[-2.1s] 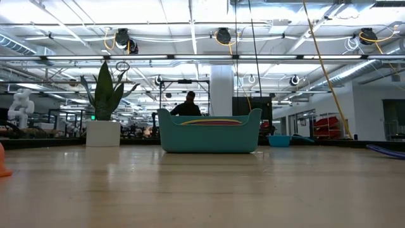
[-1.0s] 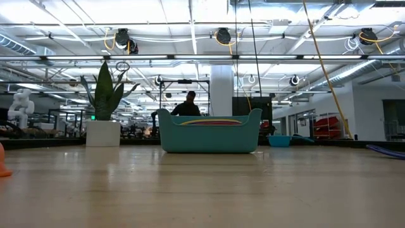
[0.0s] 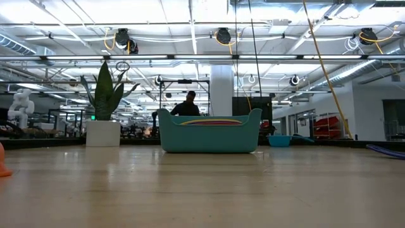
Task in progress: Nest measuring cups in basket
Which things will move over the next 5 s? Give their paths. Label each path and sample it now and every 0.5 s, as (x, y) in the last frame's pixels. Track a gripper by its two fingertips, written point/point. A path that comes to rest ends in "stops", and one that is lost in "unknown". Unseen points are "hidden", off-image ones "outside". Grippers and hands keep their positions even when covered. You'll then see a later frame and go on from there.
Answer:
green measuring cup: hidden hidden hidden hidden hidden (222, 46) (214, 84) (216, 98) (215, 101) (217, 104) (216, 111)
robot's left gripper: outside outside outside outside outside (195, 34)/(195, 34) (190, 71)/(190, 71) (191, 78)/(191, 79) (194, 79)/(194, 80) (196, 84)/(196, 85) (196, 87)/(192, 95)

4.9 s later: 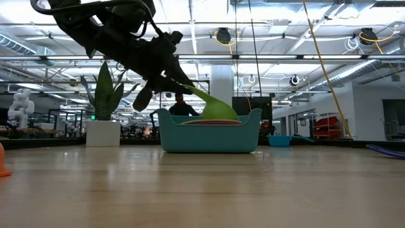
green measuring cup: (216, 110) (218, 116) (219, 119) (219, 123) (219, 127) stops
robot's left gripper: (195, 88)/(193, 93) (195, 89)/(186, 104) (192, 85)/(181, 109) (192, 85)/(181, 109) (188, 71)/(176, 93) (193, 60)/(188, 76) (194, 48)/(189, 57) (180, 16)/(167, 13) (162, 0)/outside (184, 23)/(185, 17) (195, 69)/(197, 70)

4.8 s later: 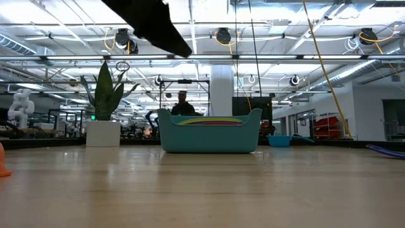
robot's left gripper: (190, 55)/(191, 53) (198, 85)/(199, 87) (202, 93)/(204, 96) (192, 115)/(190, 123) (204, 110)/(203, 116) (203, 117)/(202, 122) (207, 120)/(206, 124) (204, 115)/(204, 120) (199, 127)/(199, 129) stops

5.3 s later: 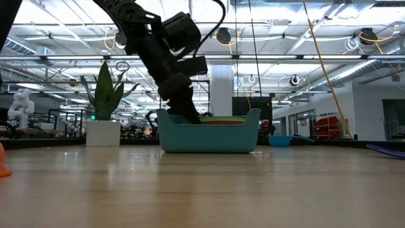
blue measuring cup: (283, 141) (283, 141) (283, 141) (283, 141) (283, 141) (283, 141) (283, 141) (277, 126) (263, 90) (249, 54) hidden
robot's left gripper: (199, 123)/(199, 125) (192, 87)/(190, 85) (171, 69)/(171, 65) (155, 83)/(153, 80) (154, 84)/(153, 81) (165, 77)/(164, 74) (167, 75)/(165, 73) (173, 71)/(171, 69) (173, 70)/(170, 69) (186, 48)/(187, 47) (204, 20)/(206, 24)
robot's right gripper: outside (267, 31)/(269, 31) (285, 90)/(286, 87) (288, 113)/(287, 108) (283, 118)/(281, 112) (288, 130)/(285, 125) (288, 134)/(285, 129) (285, 133)/(284, 131) (274, 122)/(274, 122) (250, 53)/(250, 53) outside

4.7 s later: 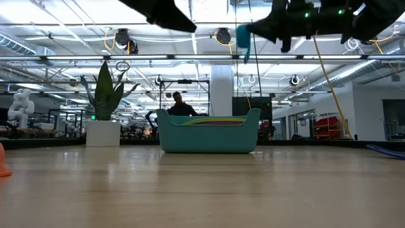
robot's left gripper: (195, 31)/(196, 30) (205, 2)/(213, 7) outside outside outside outside outside outside outside outside outside
robot's right gripper: (248, 25)/(248, 25) outside outside outside outside outside outside outside outside outside outside

